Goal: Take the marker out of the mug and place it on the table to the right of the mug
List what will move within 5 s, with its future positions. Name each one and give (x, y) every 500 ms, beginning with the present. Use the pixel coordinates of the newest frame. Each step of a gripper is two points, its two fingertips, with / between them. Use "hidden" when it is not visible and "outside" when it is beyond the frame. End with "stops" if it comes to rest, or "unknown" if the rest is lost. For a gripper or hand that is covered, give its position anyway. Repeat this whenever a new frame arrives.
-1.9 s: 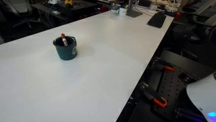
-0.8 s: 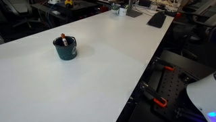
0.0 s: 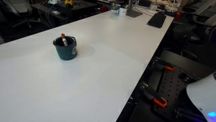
gripper: outside outside outside outside outside outside outside (84, 15)/(65, 16) (78, 19)/(60, 20) (79, 20)/(61, 21) (74, 27)/(57, 29)

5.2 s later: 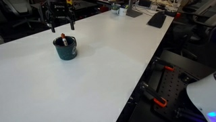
gripper: (72, 30)/(55, 32) (70, 33)/(53, 35) (66, 36)/(56, 38) (61, 35)/(60, 35) (61, 28)/(50, 28) (61, 22)/(42, 23) (58, 17)/(37, 17) (60, 21)/(41, 21) (61, 25)/(42, 26) (63, 26)/(44, 27) (69, 29)/(52, 31)

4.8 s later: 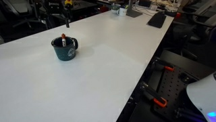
white marker with orange cap: (64, 44) (64, 44) (64, 44) (65, 44) (65, 44) (60, 33) (56, 23) (58, 16) (62, 26) (67, 32) (72, 39)
gripper: (67, 27)/(49, 29) (71, 31)/(54, 33) (70, 34)/(56, 37) (66, 36)/(60, 37) (64, 36)/(61, 36) (62, 32)/(58, 33) (56, 13)/(52, 13) (59, 7)/(55, 6) (63, 18)/(60, 17) (68, 25)/(65, 24) (72, 32)/(69, 32)

